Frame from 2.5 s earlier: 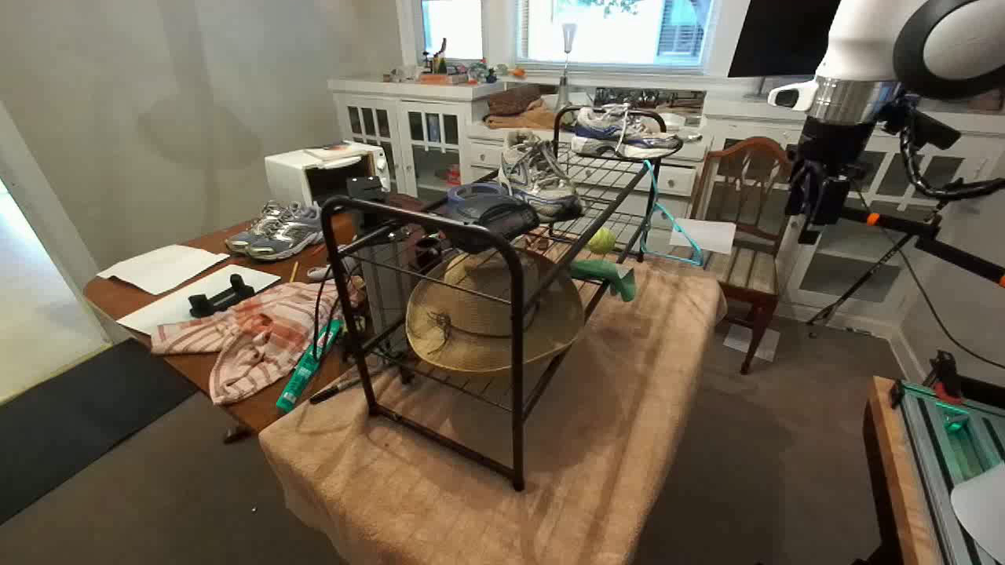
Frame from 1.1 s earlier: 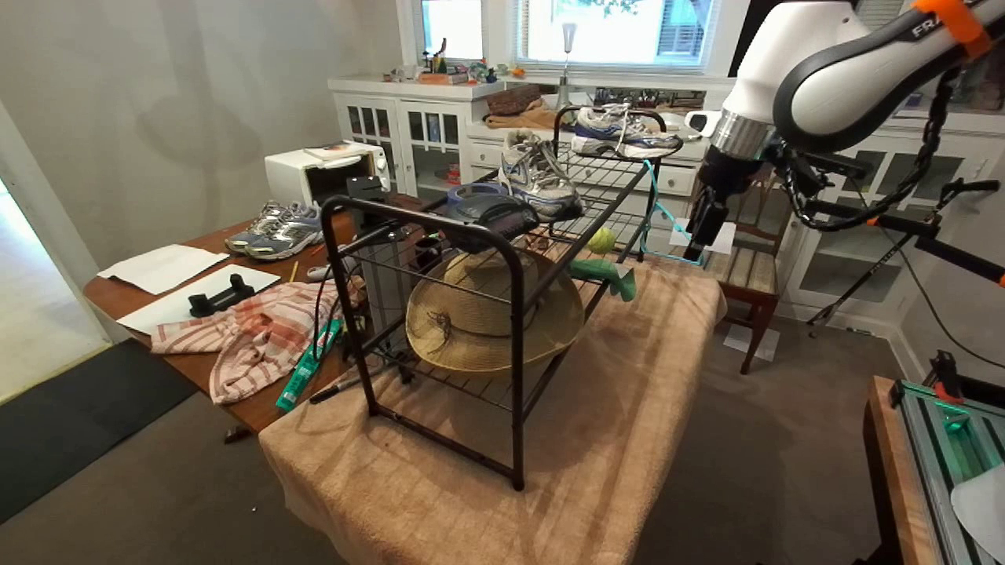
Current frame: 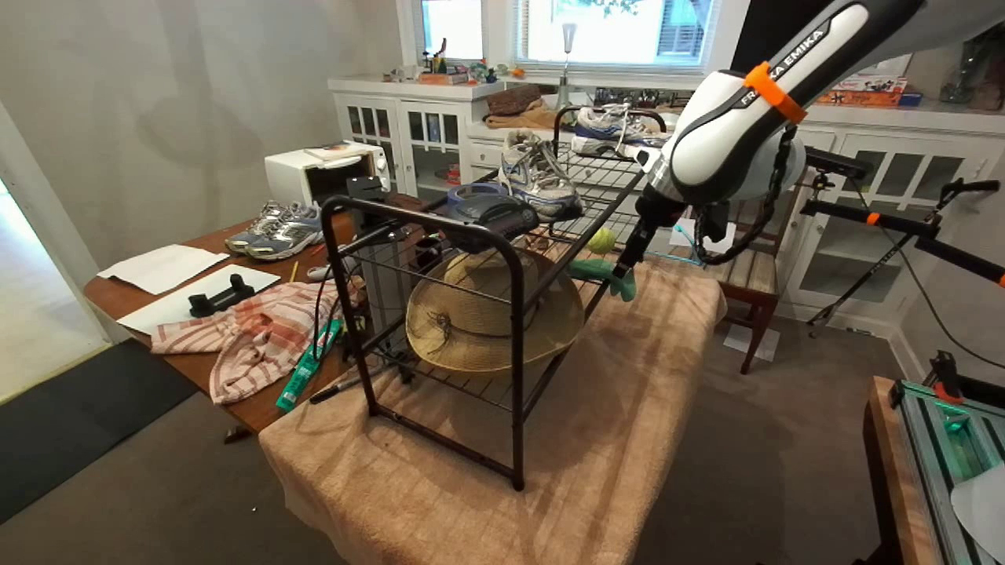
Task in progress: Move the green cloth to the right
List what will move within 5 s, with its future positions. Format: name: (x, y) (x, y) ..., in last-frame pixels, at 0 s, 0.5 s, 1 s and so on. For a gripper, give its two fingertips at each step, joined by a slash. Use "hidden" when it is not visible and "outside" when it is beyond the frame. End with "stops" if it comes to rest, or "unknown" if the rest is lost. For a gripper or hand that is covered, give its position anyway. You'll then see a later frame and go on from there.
gripper: (628, 254)/(618, 276) (622, 255)/(610, 277) (609, 251)/(592, 267) (613, 259)/(595, 275) (607, 264)/(592, 275) (601, 267)/(591, 274) (598, 265)/(589, 273) (593, 265)/(585, 272) (588, 266)/(585, 268) (587, 267)/(586, 267) (606, 291)/(605, 291)

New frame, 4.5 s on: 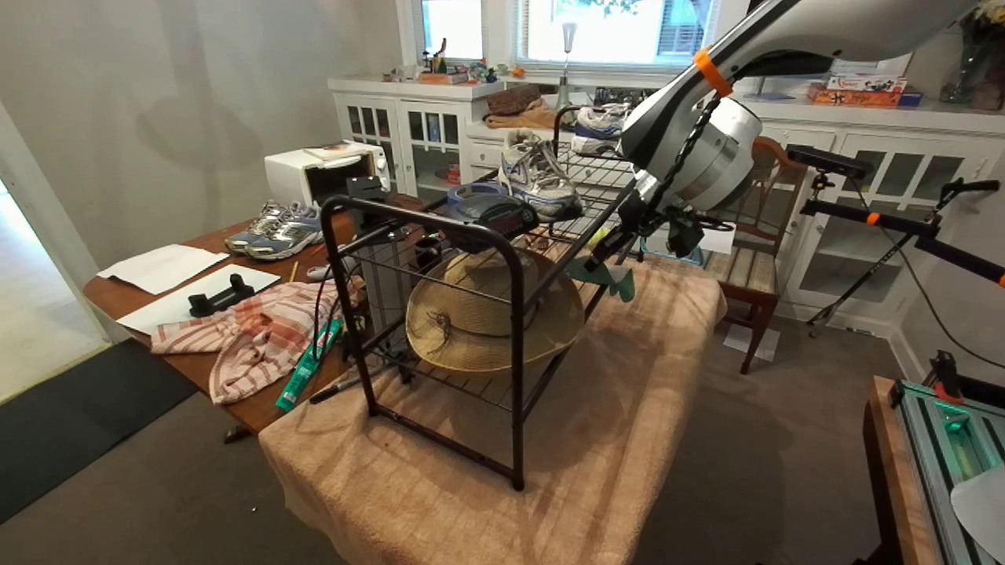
green cloth: (600, 275) (602, 281) (641, 331) (675, 316) (685, 312) (689, 323) (735, 319) (776, 266) (776, 232) (736, 208) (710, 194)
gripper: (588, 269)/(588, 270) (606, 291)/(606, 291) (634, 283)/(633, 283) (676, 272)/(675, 272) (685, 266)/(684, 266) (694, 270)/(693, 270) (751, 262)/(750, 262) (791, 212)/(790, 212) (785, 183)/(784, 182) (740, 160)/(739, 159) (723, 148)/(722, 147)

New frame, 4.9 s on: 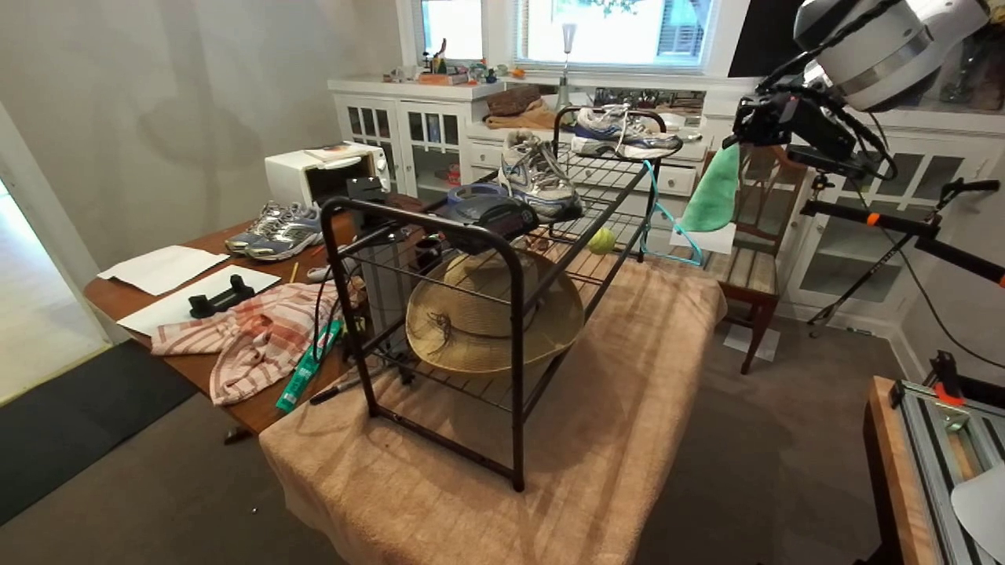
green cloth: (711, 193) (706, 196) (703, 195) (693, 195) (694, 204) (687, 220) (683, 232) (678, 246) (676, 257) (678, 265) (674, 265)
gripper: (725, 146)/(724, 146) (715, 151)/(714, 151) (710, 152)/(709, 151) (698, 150)/(697, 150) (700, 162)/(699, 162) (693, 177)/(693, 177) (688, 192)/(688, 192) (685, 218)/(684, 218) (698, 239)/(697, 239) (708, 264)/(707, 264) (696, 274)/(695, 274)

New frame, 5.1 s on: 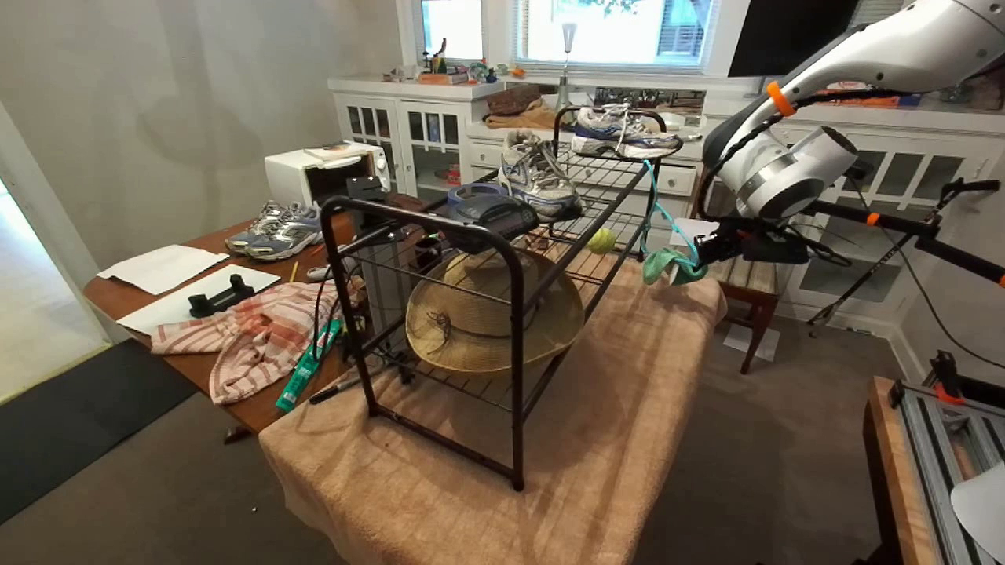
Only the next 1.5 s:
gripper: (695, 272)/(694, 271) (699, 253)/(684, 253) (707, 216)/(677, 213) (739, 224)/(707, 222)

